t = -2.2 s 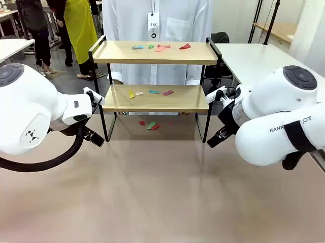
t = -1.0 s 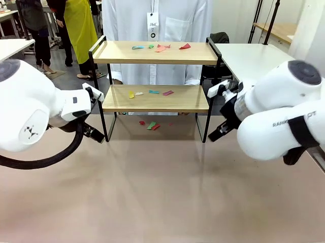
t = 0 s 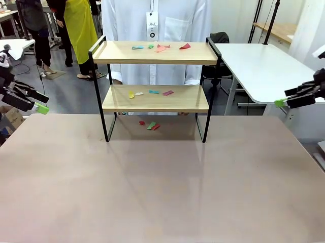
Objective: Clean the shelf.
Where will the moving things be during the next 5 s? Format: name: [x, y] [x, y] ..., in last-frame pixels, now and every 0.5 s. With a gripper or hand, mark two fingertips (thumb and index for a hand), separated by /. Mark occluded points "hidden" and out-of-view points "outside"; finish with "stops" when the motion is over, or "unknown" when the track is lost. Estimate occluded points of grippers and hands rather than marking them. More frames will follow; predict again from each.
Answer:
turquoise microfiber duster: hidden hidden hidden hidden hidden hidden hidden hidden [89, 74] [87, 66] [87, 64]
human hand: outside outside outside outside outside outside outside outside [79, 72]/[74, 74] [80, 63]/[73, 66] [82, 61]/[73, 64]
robot's left gripper: [48, 113]/[49, 101] [50, 115]/[51, 103] [48, 112]/[50, 102] [43, 107]/[48, 96] [40, 104]/[47, 93] [35, 97]/[41, 86] [31, 93]/[38, 82] stops
robot's right gripper: [285, 95]/[275, 104] [286, 95]/[277, 104] [287, 94]/[280, 102] [285, 94]/[280, 101] [290, 90]/[286, 98] [289, 90]/[286, 98] [291, 87]/[288, 94] [293, 83]/[290, 91] stops

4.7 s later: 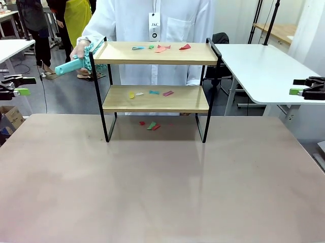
human hand: [81, 57]/[73, 61] [82, 62]/[74, 66] [81, 64]/[74, 68] [79, 63]/[72, 66] [78, 62]/[70, 66] [77, 62]/[69, 66] [75, 62]/[68, 66] [75, 61]/[68, 65] [75, 61]/[68, 65] [75, 61]/[68, 66] [74, 62]/[65, 64]
robot's left gripper: [30, 93]/[36, 82] [30, 93]/[36, 82] [30, 93]/[36, 82] [30, 76]/[33, 67] [37, 55]/[29, 47] [45, 56]/[27, 46] [49, 54]/[31, 43] [61, 54]/[38, 44] [73, 68]/[50, 60] [74, 77]/[56, 72] [69, 79]/[64, 77]

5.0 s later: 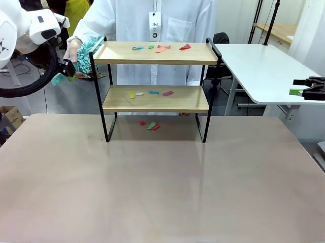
turquoise microfiber duster: [83, 58] [82, 58] [81, 59] [80, 60] [80, 60] [80, 60] [62, 61] [45, 72] [37, 116] [37, 138] [36, 141]
human hand: [74, 62]/[65, 64] [72, 61]/[62, 60] [71, 56]/[60, 59] [84, 68]/[73, 71] [103, 91]/[93, 90] outside outside outside outside outside outside
robot's left gripper: [69, 79]/[64, 77] [64, 79]/[61, 78] [62, 78]/[59, 77] [63, 80]/[59, 79] [62, 80]/[59, 79] [62, 80]/[59, 79] [38, 77]/[34, 75] outside outside outside outside

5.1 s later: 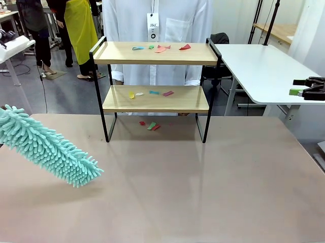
turquoise microfiber duster: [36, 141] [36, 142] [36, 142] [36, 142] [36, 142] [53, 136] [81, 127] [109, 118] [131, 112] [151, 107] [167, 101]
human hand: outside [147, 79]/[142, 85] [174, 76]/[171, 82] [172, 82]/[170, 89] [172, 81]/[170, 89] [171, 80]/[170, 88] [170, 79]/[170, 86] [169, 78]/[171, 84] outside outside outside
robot's left gripper: outside outside outside outside outside outside outside [40, 119]/[40, 117] [89, 127]/[86, 126] [99, 124]/[97, 123] [141, 116]/[138, 116]

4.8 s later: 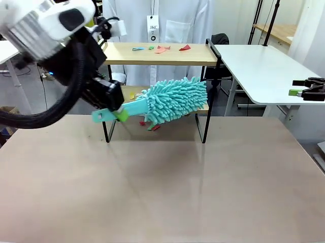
turquoise microfiber duster: [162, 103] [173, 97] [183, 95] [189, 95] [191, 94] [192, 100] [191, 102] [185, 101] [166, 99] [144, 98] [126, 97]
robot's left gripper: [127, 118]/[123, 117] [154, 114]/[150, 114] [177, 120]/[173, 120] [188, 118]/[184, 119] [193, 116]/[189, 117] [199, 125]/[195, 125] [198, 127]/[194, 127] [192, 127]/[188, 128] [171, 123]/[168, 124] [148, 124]/[144, 124] [123, 123]/[119, 124]

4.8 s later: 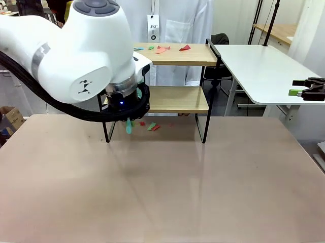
turquoise microfiber duster: [131, 98] [119, 95] [110, 93] [117, 91] [130, 90] [150, 97] [147, 109] [108, 130] [77, 139] [72, 139] [71, 139]
robot's left gripper: [134, 124]/[130, 124] [100, 120]/[96, 120] [101, 115]/[96, 114] [109, 113]/[105, 113] [115, 115]/[111, 114] [122, 122]/[119, 121] [96, 126]/[95, 124] [40, 123]/[41, 120] outside stops

